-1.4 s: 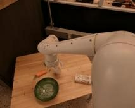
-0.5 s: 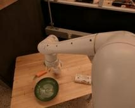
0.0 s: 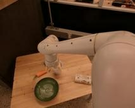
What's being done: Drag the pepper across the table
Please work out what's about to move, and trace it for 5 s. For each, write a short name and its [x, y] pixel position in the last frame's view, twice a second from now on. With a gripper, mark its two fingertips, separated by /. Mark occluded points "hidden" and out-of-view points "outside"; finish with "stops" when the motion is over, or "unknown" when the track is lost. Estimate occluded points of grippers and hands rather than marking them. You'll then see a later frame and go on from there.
robot's right gripper: [47, 71]/[60, 70] [47, 71]/[60, 70] [47, 65]/[60, 66] [44, 61]/[56, 64] [44, 60]/[56, 64] [41, 61]/[53, 65] [43, 64]/[56, 64] [43, 69]/[54, 62] [44, 69]/[53, 62] [41, 70]/[47, 59] [40, 71]/[41, 58]

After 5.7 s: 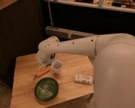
robot's right gripper: [39, 71]/[35, 59] [39, 70]/[35, 59] [41, 72]/[37, 61] [42, 74]/[38, 64] [42, 75]/[39, 66] [41, 75]/[39, 67] [40, 76]/[38, 69] [40, 77]/[37, 70] [40, 78]/[37, 71] [40, 78]/[38, 71] [40, 77]/[39, 73]

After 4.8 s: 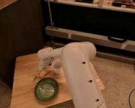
orange carrot-shaped pepper: [43, 74] [45, 75] [48, 75] [51, 78] [55, 79] [58, 80] [61, 81] [63, 83] [66, 83] [69, 83] [72, 85]
translucent plastic cup: [57, 67] [57, 67] [58, 67] [60, 67] [62, 67] [64, 67] [65, 67] stops
green plate: [46, 89] [46, 89] [46, 90] [47, 93] [47, 95] stops
robot's right gripper: [40, 77]/[39, 73] [41, 78]/[40, 74] [45, 78]/[44, 74] [48, 81]/[48, 77] [52, 82]/[51, 78] [55, 83]/[55, 79] [58, 83]/[57, 79] [60, 84]/[60, 80] [63, 85]/[63, 80] [65, 84]/[65, 81] [69, 85]/[69, 83]

